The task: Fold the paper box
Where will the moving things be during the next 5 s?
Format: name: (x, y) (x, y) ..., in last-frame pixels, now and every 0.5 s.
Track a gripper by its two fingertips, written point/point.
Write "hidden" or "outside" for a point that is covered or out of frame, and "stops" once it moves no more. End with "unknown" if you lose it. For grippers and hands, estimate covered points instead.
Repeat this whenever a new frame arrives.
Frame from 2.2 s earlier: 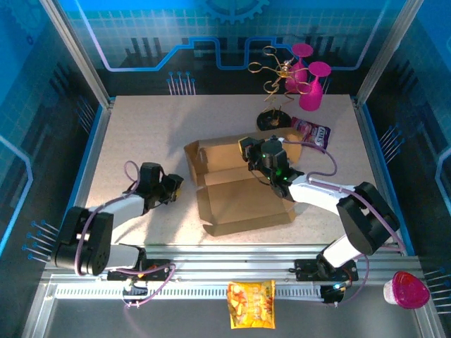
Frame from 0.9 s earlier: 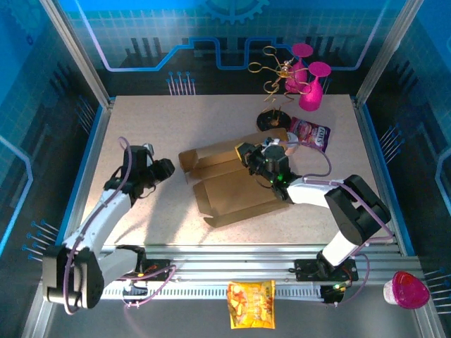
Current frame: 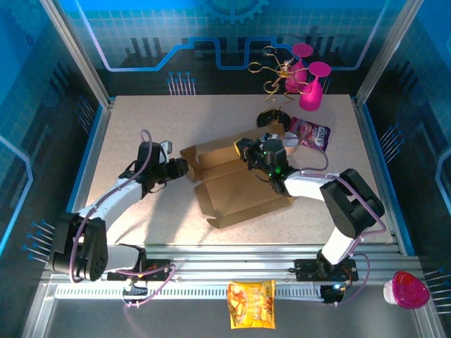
robot's left gripper: (180, 168)/(187, 166) (184, 167)/(192, 166) (173, 163)/(183, 164) (174, 170)/(184, 172) (184, 164)/(193, 168) (193, 165)/(201, 169) (195, 164)/(205, 167) (196, 163)/(206, 166) (195, 160)/(205, 161) (196, 159)/(201, 159) (199, 158)/(200, 158)

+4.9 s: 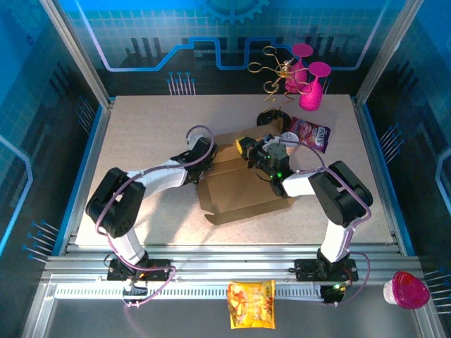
brown cardboard box: (240, 173) (237, 172) (226, 177) (223, 179) (223, 178) (223, 177) (224, 172) (223, 161) stops
robot's left gripper: (197, 159)/(202, 158) (196, 158)/(197, 158) (179, 158)/(180, 158) (177, 156)/(178, 156) (179, 152)/(180, 152) (180, 151)/(181, 151) (177, 146)/(178, 146) (174, 138)/(175, 138) stops
robot's right gripper: (237, 140)/(237, 141) (237, 138)/(237, 141) (270, 120)/(272, 129) (265, 116)/(271, 124) (258, 126)/(265, 133) (255, 128)/(259, 133) (259, 118)/(263, 125) (271, 137)/(277, 144) (265, 132)/(272, 140) (257, 131)/(263, 137) (250, 134)/(255, 139)

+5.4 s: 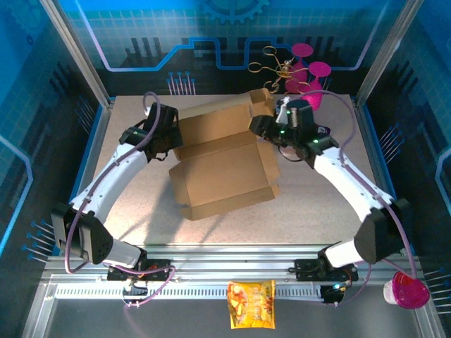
robot's right gripper: (251, 125)/(260, 130) (286, 106)/(292, 108) (274, 117)/(279, 115) (266, 121)/(272, 117) (259, 119)/(268, 112) (251, 118)/(263, 109) (250, 110)/(254, 107) (252, 102)/(254, 101) (254, 103)/(255, 102) (260, 107)/(266, 105) (262, 108)/(263, 108)

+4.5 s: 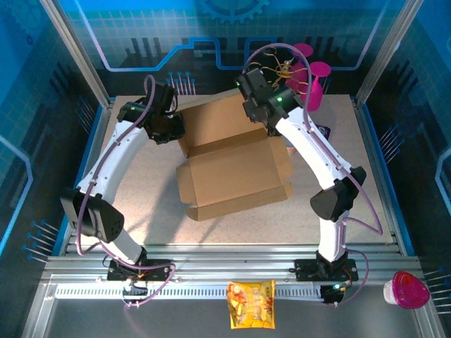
brown cardboard box: (231, 155) (232, 154) (231, 157) (230, 159) (228, 162) (226, 163) (225, 162) (218, 162) (212, 157) (208, 153) (204, 153)
robot's left gripper: (178, 134)/(179, 134) (179, 136)/(179, 136) (178, 138)/(180, 137) (176, 142)/(185, 139) (176, 151)/(189, 147) (181, 144)/(182, 144) (180, 147)/(183, 147) (174, 139)/(189, 132) (154, 168)/(166, 156) (157, 189)/(166, 174) (167, 183)/(171, 176)
robot's right gripper: (260, 107)/(266, 105) (262, 108)/(263, 108) (261, 110)/(262, 110) (260, 115)/(261, 115) (259, 119)/(260, 119) (259, 123)/(260, 122) (258, 127)/(259, 126) (260, 137)/(261, 137) (260, 148)/(261, 148) (257, 148)/(258, 149) (254, 152)/(255, 152)

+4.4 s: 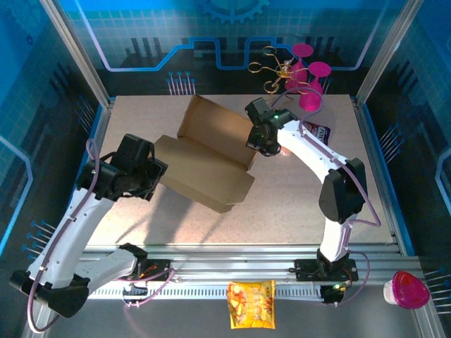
brown cardboard box: (209, 153) (205, 153) (201, 153) (200, 152) (202, 151) (209, 156) (206, 155) (215, 150) stops
robot's left gripper: (154, 188)/(163, 172) (165, 186)/(171, 175) (162, 164)/(162, 164) (161, 136)/(161, 137) (179, 132)/(179, 133) (186, 131)/(187, 132) (160, 114)/(184, 125) (139, 158)/(156, 157) (153, 147)/(169, 146) (162, 132)/(178, 132) (172, 127)/(175, 126)
robot's right gripper: (258, 148)/(259, 149) (255, 151)/(256, 151) (240, 156)/(254, 164) (229, 135)/(245, 134) (229, 124)/(240, 105) (225, 121)/(229, 111) (229, 121)/(229, 120) (252, 125)/(253, 124) (255, 133)/(256, 133) stops

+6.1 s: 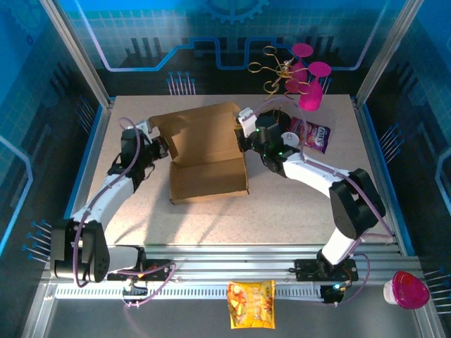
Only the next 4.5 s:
brown cardboard box: (204, 153) (203, 154) (206, 159) (210, 166) (211, 168) (211, 169) (212, 171) (212, 173) (213, 176) (213, 177)
robot's left gripper: (165, 141)/(165, 141) (162, 138)/(163, 138) (165, 155)/(166, 155) (169, 163)/(169, 163) (170, 167)/(171, 167) (171, 167)/(171, 167) (170, 171)/(171, 170) (172, 170)/(172, 170) stops
robot's right gripper: (237, 129)/(237, 128) (234, 126)/(234, 125) (235, 130)/(236, 130) (238, 146)/(248, 144) (242, 142)/(259, 141) (268, 123)/(285, 124) (254, 110)/(270, 114) (238, 120)/(255, 127) (239, 132)/(255, 141) (237, 136)/(251, 148)

